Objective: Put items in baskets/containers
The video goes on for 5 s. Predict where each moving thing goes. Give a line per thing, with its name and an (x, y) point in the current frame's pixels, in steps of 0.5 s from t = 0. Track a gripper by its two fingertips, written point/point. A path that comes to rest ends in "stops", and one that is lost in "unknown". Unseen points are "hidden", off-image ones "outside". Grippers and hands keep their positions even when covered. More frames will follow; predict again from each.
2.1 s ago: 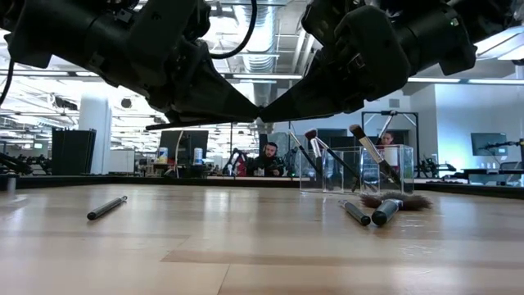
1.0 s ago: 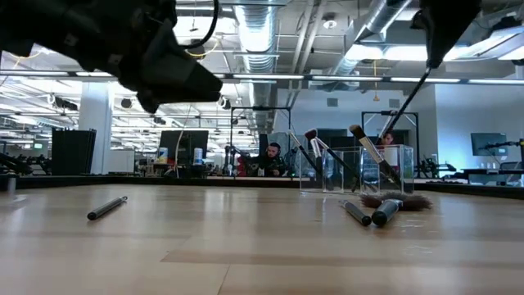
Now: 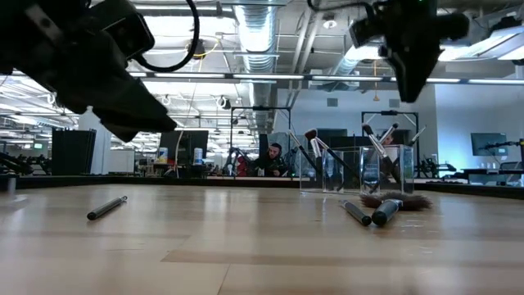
thin black brush with dark tip: (107, 208) (107, 208) (112, 208) (116, 207) (121, 206) (125, 206) (141, 205) (170, 197) (177, 191) (177, 191) hidden
robot's left gripper: (175, 128)/(167, 117) (120, 192)/(103, 192) (127, 203)/(111, 206) (120, 203)/(120, 203) (163, 160)/(159, 157) (132, 201)/(111, 201) (126, 216)/(115, 217) (143, 200)/(141, 200) (152, 193)/(150, 193) (152, 193)/(150, 193) (199, 138)/(194, 133)
robot's right gripper: (410, 103)/(406, 103) (350, 35)/(345, 42) outside (301, 62)/(294, 68) outside outside/(273, 1) (232, 37)/(233, 51) (194, 130)/(204, 139) (159, 201)/(171, 202) (165, 198)/(167, 198) (173, 194)/(174, 194)

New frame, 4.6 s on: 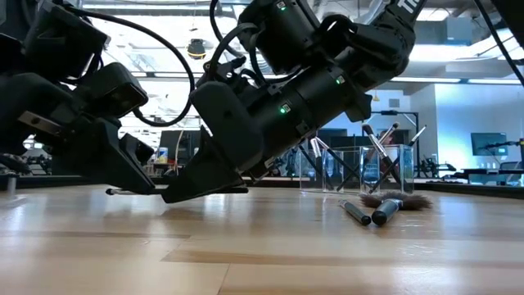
thin black brush with dark tip: (177, 191) hidden hidden hidden (276, 38) (274, 40) (271, 43) (267, 45) (278, 77) (302, 130) (316, 159)
robot's left gripper: (152, 193)/(150, 192) (208, 103)/(204, 96) (203, 9)/outside (259, 24)/(260, 16) (261, 3)/outside outside outside (261, 4)/(261, 2) (273, 55)/(274, 55) (298, 104)/(299, 103) (301, 123)/(304, 122)
robot's right gripper: (166, 198)/(167, 198) (187, 163)/(187, 163) outside (293, 13)/(293, 14) (278, 24)/(278, 25) (256, 19)/(256, 20) (258, 12)/(258, 14) (260, 19)/(259, 30) (354, 68)/(356, 79) (350, 96)/(353, 102) (343, 106)/(347, 111)

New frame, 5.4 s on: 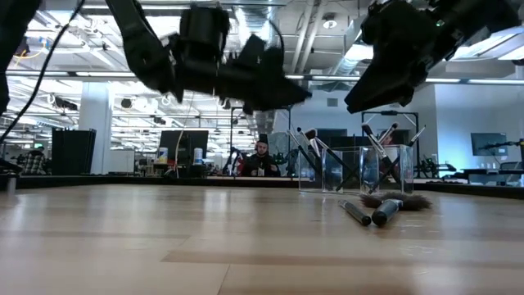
large fan brush: (391, 207) (391, 207) (382, 207) (372, 206) (365, 206) (355, 196) (330, 174) (306, 151) (291, 136) (289, 130) (287, 107)
medium black and silver brush: (355, 213) (355, 213) (347, 210) (338, 207) (332, 205) (324, 205) (306, 204) (287, 204) (276, 204) stops
robot's left gripper: (304, 98)/(310, 94) (288, 69)/(291, 61) (279, 42)/(281, 30) (278, 47)/(279, 36) (249, 99)/(249, 91) (231, 100)/(229, 88) (238, 84)/(236, 69) (244, 117)/(242, 106) (253, 119)/(253, 112) (254, 116)/(254, 113) (258, 85)/(259, 82)
robot's right gripper: (344, 104)/(347, 110) (378, 71)/(366, 78) (401, 205)/(376, 193) (392, 219)/(381, 216) (377, 196)/(365, 195) (369, 232)/(358, 225) (310, 169)/(308, 169) (279, 137)/(278, 137) (275, 133)/(275, 133) (274, 131)/(273, 131) outside

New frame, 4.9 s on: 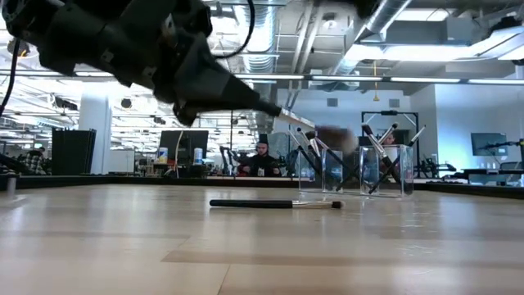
large fan brush: (287, 116) (290, 72) (293, 28) (294, 10) (293, 9) (296, 10) (310, 33) (377, 84) (408, 132) (405, 147) (404, 149)
robot's left gripper: (257, 103)/(257, 100) (257, 14)/(258, 11) (256, 7)/(257, 5) (255, 6)/(256, 4) (254, 2)/outside (254, 5)/(255, 1) (253, 5)/outside (253, 16)/(258, 5) (255, 28)/(260, 17) (249, 84)/(248, 74) (259, 189)/(259, 190)
robot's right gripper: outside/(299, 5) outside (271, 30)/(272, 46) (277, 12)/(279, 29) outside/(283, 14) (283, 0)/(283, 4) (285, 45)/(286, 47) (366, 66)/(367, 67) (398, 118)/(400, 119) (384, 136)/(390, 137) (337, 50)/(345, 64)

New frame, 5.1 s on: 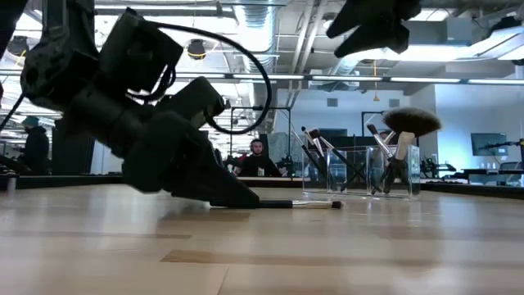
medium black and silver brush: (276, 204) (275, 202) (276, 187) (276, 189) (279, 187) (283, 184) (298, 169) (345, 113) (354, 115) (359, 154) (355, 161)
robot's left gripper: (257, 201)/(257, 203) (256, 204)/(256, 204) (258, 186)/(258, 186) (258, 187)/(258, 187) (262, 177)/(262, 177) stops
robot's right gripper: (328, 38)/(335, 55) (306, 128)/(312, 132) (296, 187)/(300, 183) (293, 183)/(296, 181) (296, 186)/(299, 184) (306, 192)/(307, 191) (316, 194)/(316, 194) (368, 91)/(368, 91) (368, 99)/(368, 99) (385, 124)/(383, 123) (379, 130)/(374, 127)

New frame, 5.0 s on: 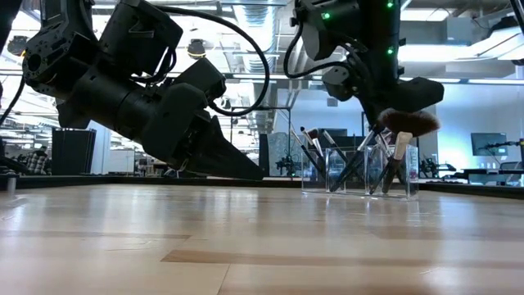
robot's left gripper: (262, 177)/(263, 177) (265, 137)/(266, 135) outside (118, 34)/(118, 34) (121, 47)/(121, 46) (123, 61)/(123, 60) stops
robot's right gripper: (379, 130)/(374, 127) (370, 76)/(367, 74) (412, 22)/(412, 22) (442, 46)/(442, 46) (462, 50)/(462, 50) (501, 32)/(501, 32) (508, 37)/(508, 37) (496, 54)/(496, 54) (496, 55)/(496, 55) outside outside

